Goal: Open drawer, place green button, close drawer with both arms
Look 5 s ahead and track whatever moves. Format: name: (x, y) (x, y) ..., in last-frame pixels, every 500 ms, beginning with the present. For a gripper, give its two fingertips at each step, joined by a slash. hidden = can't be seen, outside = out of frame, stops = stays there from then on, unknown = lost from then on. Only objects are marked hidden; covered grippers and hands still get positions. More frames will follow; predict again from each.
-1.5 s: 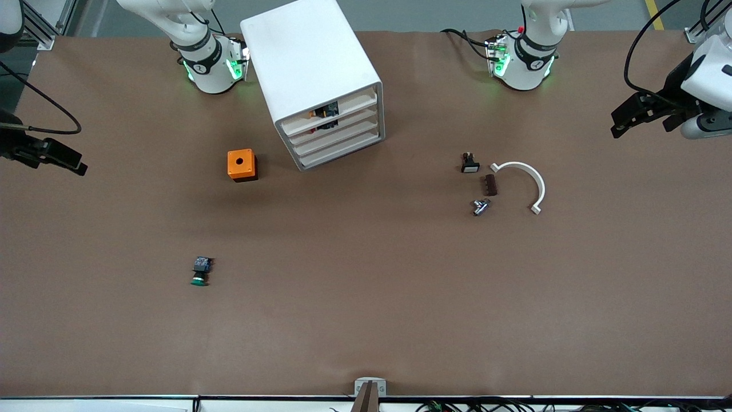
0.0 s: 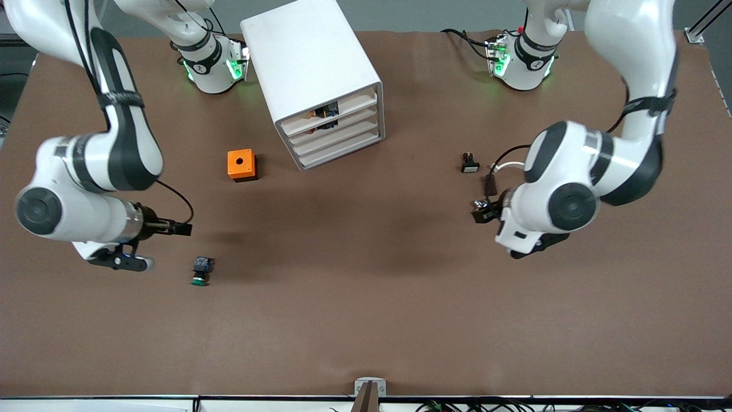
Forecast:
green push button: (201, 271) (201, 271) (201, 271) (199, 273) (198, 272) (200, 263) (214, 246) (260, 215) (310, 193) (329, 188) (341, 187)
white drawer: (332, 128) (332, 128) (332, 128) (332, 128) (332, 128) (332, 128) (334, 133) (350, 159) stops
robot's left gripper: (480, 211)/(514, 196) (426, 199)/(450, 176) (396, 184)/(406, 155) (373, 166)/(375, 140) (358, 147)/(353, 130) (348, 134)/(346, 126) (352, 145)/(351, 142) (374, 183)/(374, 178) (386, 205)/(386, 182) (427, 230)/(433, 201) (437, 247)/(454, 220)
robot's right gripper: (155, 225)/(189, 230) (191, 248)/(219, 256) (189, 253)/(215, 262) (194, 257)/(209, 263) (197, 258)/(208, 263) (202, 250)/(213, 257) (216, 234)/(225, 246) (267, 200)/(274, 215) (321, 174)/(325, 188) (349, 166)/(353, 179) (361, 170)/(364, 182)

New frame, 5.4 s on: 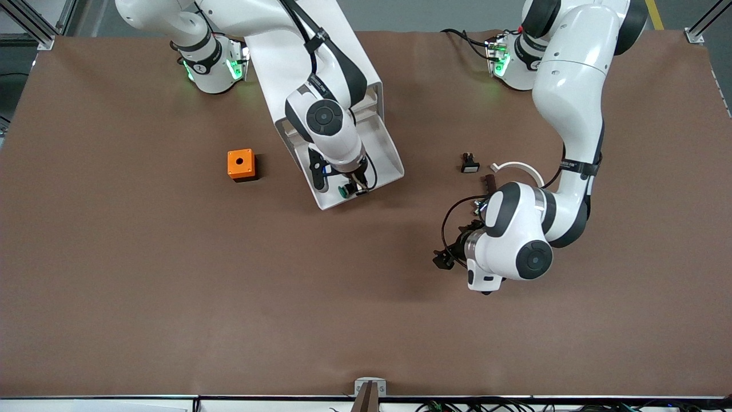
green push button: (351, 187) (352, 186) (352, 185) hidden hidden hidden hidden (328, 137) stops
white drawer: (350, 160) (350, 160) (350, 160) (345, 151) (337, 137) (332, 129) stops
robot's left gripper: (437, 253)/(459, 231) (415, 248)/(443, 234) (381, 230)/(411, 220) (355, 204)/(383, 193) (336, 180)/(362, 168) (323, 161)/(348, 147) (324, 162)/(348, 147) (370, 225)/(394, 205) (428, 252)/(456, 230) (524, 248)/(563, 230) (603, 209)/(649, 194)
robot's right gripper: (361, 172)/(365, 190) (331, 182)/(339, 213) (234, 190)/(257, 217) (119, 187)/(151, 207) (44, 172)/(87, 180) (40, 173)/(87, 176) (35, 168)/(82, 171) (33, 165)/(80, 168) (36, 171)/(80, 177) (42, 162)/(84, 168) (40, 153)/(83, 158)

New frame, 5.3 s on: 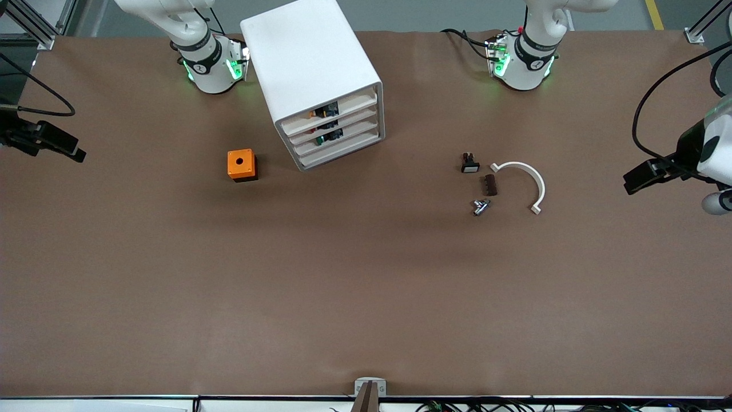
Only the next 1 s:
robot's left gripper: (629, 190)/(677, 177) (629, 165)/(675, 157) (594, 142)/(640, 138)

